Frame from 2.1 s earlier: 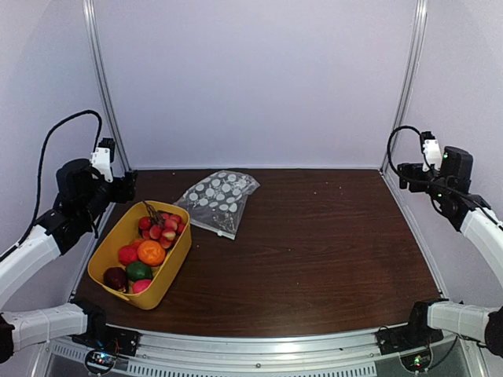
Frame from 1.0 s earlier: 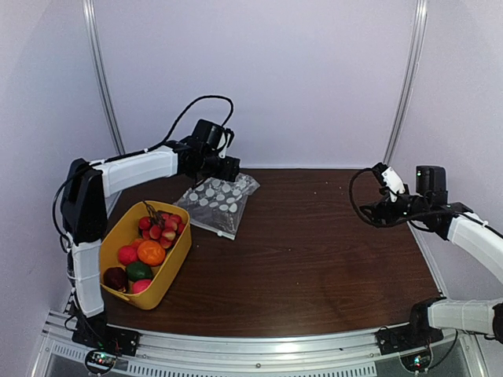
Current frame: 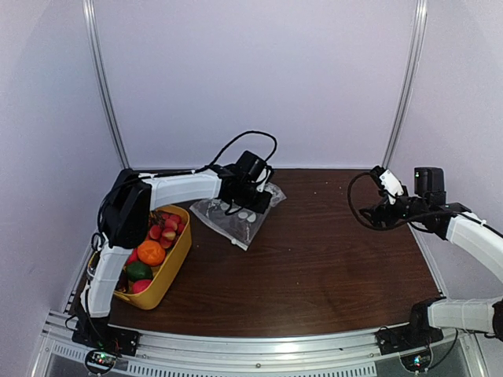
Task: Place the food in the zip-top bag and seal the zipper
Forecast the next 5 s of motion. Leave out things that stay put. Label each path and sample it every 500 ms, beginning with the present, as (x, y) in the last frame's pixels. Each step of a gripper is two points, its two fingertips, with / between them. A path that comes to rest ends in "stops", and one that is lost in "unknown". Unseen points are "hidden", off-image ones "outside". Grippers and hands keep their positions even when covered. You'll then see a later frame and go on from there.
clear polka-dot zip-top bag: (239, 213) (308, 251) (308, 251) (308, 251) (310, 252) (314, 253) (318, 254) (318, 254) (318, 255) (319, 256) (320, 245)
yellow plastic basket: (141, 254) (141, 254) (141, 254) (141, 254) (157, 246) (199, 222) (234, 201) (233, 196) stops
orange fruit: (151, 253) (151, 253) (151, 253) (151, 253) (151, 253) hidden hidden hidden hidden (237, 196) (237, 196)
bunch of red lychees: (162, 227) (162, 227) hidden hidden hidden hidden (261, 192) (259, 186) stops
robot's left gripper: (266, 207)/(266, 207) (313, 226)/(329, 236) (202, 210)/(225, 220) (154, 251)/(168, 257) (172, 259)/(174, 260) (208, 242)/(208, 242) (237, 221)/(237, 221) (254, 180)/(259, 195) (235, 230)/(250, 240) (236, 239)/(252, 239) (247, 241)/(258, 242)
robot's right gripper: (360, 211)/(379, 193) (364, 206)/(384, 188) (364, 207)/(384, 189) (364, 207)/(384, 188) (364, 207)/(384, 188) (364, 207)/(384, 188) (364, 208)/(383, 189) (359, 216)/(376, 197) (322, 223)/(331, 203) (316, 239)/(318, 233) (320, 217)/(320, 217)

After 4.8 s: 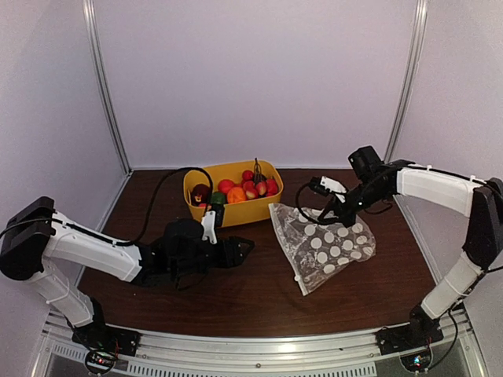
clear polka-dot zip-top bag: (321, 244) (318, 248) (316, 251) (317, 253) (314, 251) (287, 238) (265, 226) (270, 217) (269, 221) (269, 216) (287, 208)
robot's left gripper: (239, 244)/(253, 243) (259, 236)/(264, 239) (265, 242)/(269, 245) (269, 242)/(273, 248) (281, 241)/(281, 241) (251, 205)/(251, 205) (258, 207)/(258, 207) (263, 193)/(263, 193) stops
robot's right gripper: (320, 220)/(320, 220) (320, 225)/(320, 225) (320, 225)/(320, 225) (319, 225)/(319, 225) (319, 228)/(319, 227) (323, 187)/(328, 176) (277, 199)/(282, 183) (275, 203)/(285, 189) (278, 194)/(290, 182) (278, 194)/(288, 182) (299, 176)/(299, 176)

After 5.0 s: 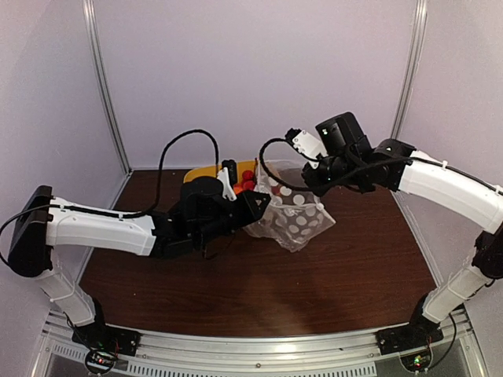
clear polka-dot zip-top bag: (288, 207) (345, 176) (333, 200) (329, 202) (329, 202) (330, 202) (330, 202) (331, 201) (324, 197) stops
orange fruit: (237, 196) (237, 196) (237, 196) (237, 196) (237, 196) (236, 197) (236, 197) (233, 192) (272, 171) (311, 180) (310, 176)
robot's left gripper: (266, 198)/(268, 197) (248, 168)/(273, 165) (229, 175)/(254, 178) (237, 175)/(256, 174) (226, 182)/(244, 183) (224, 188)/(243, 191) (229, 191)/(247, 193) (227, 182)/(241, 184) (247, 145)/(260, 144) (299, 168)/(309, 165) (296, 170)/(306, 165)
robot's right gripper: (307, 171)/(307, 171) (358, 153)/(358, 153) (329, 196)/(329, 196) (323, 198)/(323, 198) (326, 197)/(326, 197) (325, 197)/(326, 197) (326, 197)/(326, 197) (328, 197)/(328, 197) (327, 184)/(327, 184) (319, 185)/(319, 185) (322, 180)/(323, 180)

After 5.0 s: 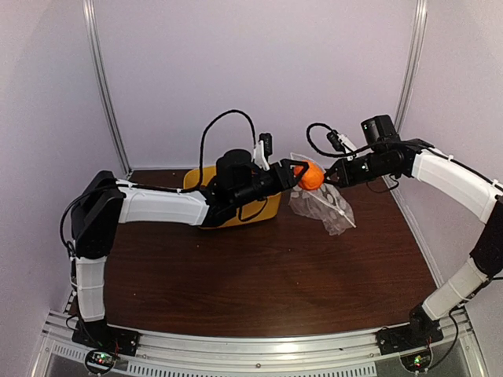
clear polka-dot zip-top bag: (321, 197) (346, 205) (335, 202) (323, 201) (328, 195) (332, 192) (334, 193) (342, 191) (334, 196) (323, 199) (316, 204)
orange fruit: (310, 176) (310, 182) (317, 191) (329, 216) (331, 212) (336, 210) (337, 211) (346, 207) (338, 212) (328, 214) (318, 220)
bunch of red lychees: hidden hidden hidden (258, 187) (258, 187) (258, 187) (256, 182) (250, 147) (286, 147) (311, 153) (317, 147)
robot's left gripper: (295, 170)/(306, 166) (299, 179)/(311, 173) (304, 182)/(320, 174) (291, 154)/(311, 153) (234, 151)/(252, 151) (250, 175)/(264, 176) (259, 176)/(260, 176) (249, 127)/(251, 127) (278, 124)/(279, 123) (298, 137)/(299, 137) (302, 122)/(302, 121)
robot's right gripper: (323, 180)/(323, 180) (321, 181)/(321, 181) (326, 178)/(326, 178) (333, 178)/(333, 178) (342, 171)/(342, 171) (347, 169)/(347, 169) (348, 170)/(348, 170) (355, 163)/(355, 163) (347, 170)/(347, 170) (332, 170)/(332, 170) (328, 174)/(328, 174)

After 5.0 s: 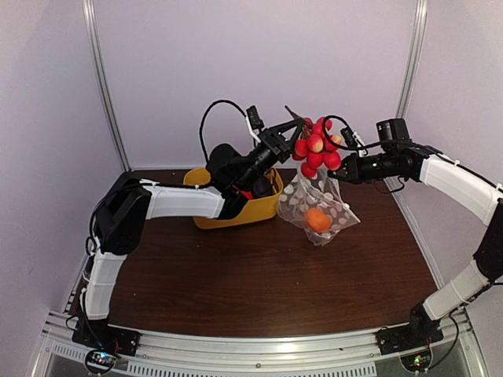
clear polka-dot zip-top bag: (316, 204) (318, 210) (344, 200) (342, 199) (339, 199) (351, 188) (351, 187) (346, 191) (349, 184) (345, 188) (336, 195)
orange fruit: (317, 220) (326, 225) (355, 215) (347, 214) (343, 215) (357, 199) (360, 199) (353, 205) (353, 188) (351, 185) hidden
bunch of red lychees: (317, 146) (322, 160) (317, 177) (319, 183) (324, 192) (323, 187) (330, 195) (330, 206) (332, 204) (328, 200) (324, 203)
robot's left gripper: (302, 123)/(302, 122) (307, 142)/(307, 142) (303, 166)/(303, 166) (309, 167)/(310, 167) (318, 174)/(318, 174) (318, 159)/(318, 159) (332, 178)/(332, 178) (332, 186)/(333, 186) (334, 184)/(335, 184) (331, 173)/(332, 172) (312, 186)/(312, 184)
robot's right gripper: (329, 174)/(329, 174) (326, 169)/(327, 169) (336, 163)/(336, 163) (340, 166)/(340, 166) (338, 170)/(338, 170) (339, 165)/(339, 165) (339, 163)/(339, 163) (337, 167)/(337, 167) (336, 163)/(336, 163) (329, 178)/(329, 178) (332, 188)/(332, 188)

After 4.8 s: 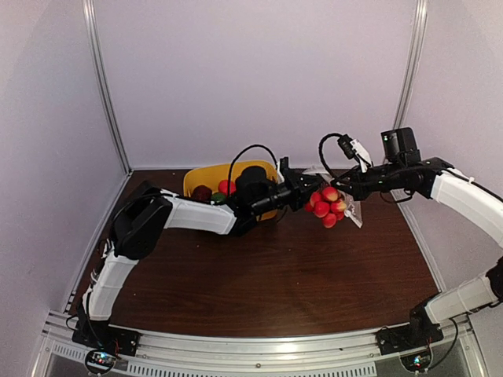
clear polka-dot zip-top bag: (338, 193) (333, 199) (325, 205) (338, 190) (354, 186) (353, 204) (353, 206) (353, 206) (352, 207) (354, 211) (354, 213)
yellow plastic basket: (233, 196) (233, 196) (233, 196) (233, 196) (233, 196) (233, 196) (233, 196) (229, 218) (231, 246) (233, 254) (233, 254)
orange fruit: hidden (340, 204) (331, 223) (343, 212) (364, 204) (368, 220) (368, 221) (368, 221) (368, 222) (367, 226) (366, 228)
bunch of red lychees: (326, 204) (319, 199) (318, 196) (335, 194) (357, 195) (356, 212) (355, 214) (355, 214) (355, 214) (356, 219) (355, 221)
robot's left gripper: (321, 180)/(321, 179) (314, 174)/(314, 173) (311, 181)/(311, 170) (311, 138)/(318, 119) (271, 137)/(293, 133) (234, 165)/(259, 174) (239, 200)/(251, 212) (246, 214)/(248, 215) (266, 252)/(276, 253) (241, 201)/(265, 206) (233, 218)/(257, 214)
robot's right gripper: (332, 185)/(332, 185) (325, 190)/(325, 190) (323, 180)/(323, 180) (335, 172)/(335, 172) (364, 157)/(364, 157) (354, 182)/(354, 182) (353, 184)/(353, 184) (353, 184)/(353, 184) (352, 186)/(352, 186) (358, 183)/(358, 183) (357, 186)/(357, 186)

